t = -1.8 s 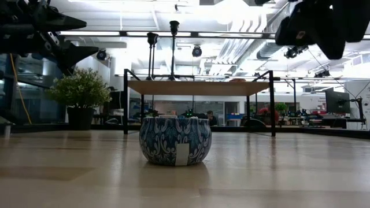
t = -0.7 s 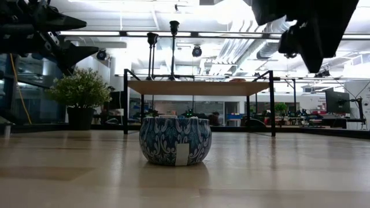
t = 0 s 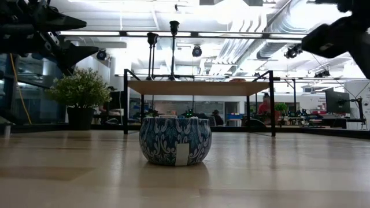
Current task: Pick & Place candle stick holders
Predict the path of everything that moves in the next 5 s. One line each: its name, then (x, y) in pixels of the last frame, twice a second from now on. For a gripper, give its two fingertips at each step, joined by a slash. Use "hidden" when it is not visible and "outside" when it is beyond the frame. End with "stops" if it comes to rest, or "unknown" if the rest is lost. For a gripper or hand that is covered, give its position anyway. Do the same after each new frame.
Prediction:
reddish patterned candle holder: hidden hidden hidden hidden hidden hidden hidden (325, 31) (276, 27) (263, 44) (249, 61)
robot's right gripper: outside outside outside outside outside outside outside (320, 32)/(320, 32) (252, 35)/(252, 35) (242, 53)/(242, 53) (251, 63)/(251, 63)

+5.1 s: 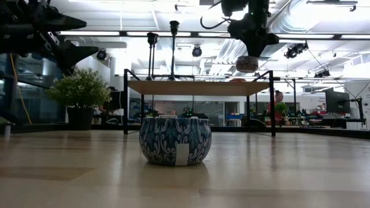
reddish patterned candle holder: (247, 64) (246, 69) (244, 74) (243, 78) stops
robot's right gripper: (253, 64)/(253, 64) (251, 73)/(251, 73) (251, 75)/(251, 75) (248, 78)/(248, 78) (249, 78)/(249, 78) (249, 78)/(249, 78) (250, 77)/(250, 77) (248, 74)/(252, 75) (255, 57)/(258, 58) (247, 25)/(247, 30) (275, 27)/(273, 33)

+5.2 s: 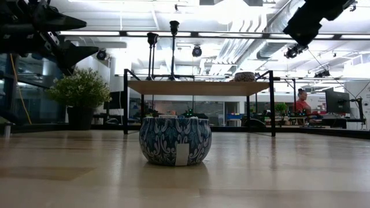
robot's left gripper: (97, 50)/(85, 27) (97, 50)/(85, 27) (97, 50)/(85, 27) (94, 49)/(80, 22) (82, 50)/(66, 24) (36, 62)/(12, 27) (15, 64)/outside outside outside outside outside
robot's right gripper: (287, 26)/(283, 33) (294, 23)/(290, 29) (295, 21)/(291, 27) (296, 22)/(292, 28) (296, 21)/(292, 28) (302, 18)/(297, 25) (309, 27)/(304, 33) (309, 27)/(304, 34) (312, 27)/(306, 34) (318, 31)/(311, 38) (321, 34)/(314, 41)

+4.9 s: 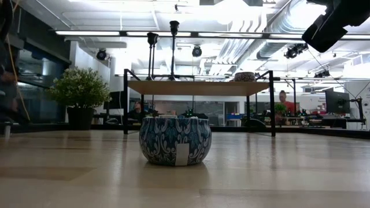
dark blue patterned candle holder: (176, 142) (176, 142) (176, 142) (176, 142) (176, 142) (176, 142) (176, 142) (176, 142) (182, 142) (199, 143) (199, 143)
light blue patterned candle holder: hidden hidden hidden hidden (35, 139) (76, 138) (84, 138) (85, 138) (107, 138) (161, 136) (161, 136)
robot's left gripper: outside outside outside outside outside (87, 123)/(87, 123) outside (3, 138)/(3, 138) (83, 136)/(83, 136) (147, 127)/(147, 127) (107, 121)/(107, 121)

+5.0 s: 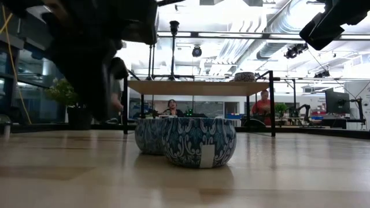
light blue patterned candle holder: (161, 136) (161, 136) (193, 136) (224, 136) stops
robot's left gripper: (107, 121)/(107, 121) (106, 143)/(106, 143) (182, 122)/(182, 122) (194, 93)/(194, 93) (156, 52)/(156, 52) (125, 39)/(125, 39) (101, 36)/(101, 36) (92, 19)/(92, 19) stops
robot's right gripper: (318, 31)/(311, 37) (317, 31)/(310, 38) (313, 30)/(307, 36) (313, 26)/(307, 33) (311, 27)/(305, 34) (298, 23)/(294, 30) (272, 11)/(268, 19) outside outside (275, 23)/(275, 23) (274, 10)/(274, 10)

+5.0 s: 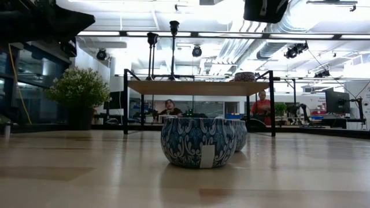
robot's left gripper: (94, 19)/(94, 19) (94, 23)/(94, 23) (94, 36)/(94, 36) (92, 55)/(91, 55) (90, 60)/(90, 60) stops
robot's right gripper: (274, 10)/(274, 10) (221, 14)/(221, 14) (212, 29)/(212, 29) (201, 44)/(201, 44) (223, 55)/(223, 55) (231, 48)/(231, 48) (227, 61)/(242, 66) (231, 90)/(256, 94) (236, 113)/(255, 115) (234, 125)/(252, 126) (240, 128)/(257, 128)

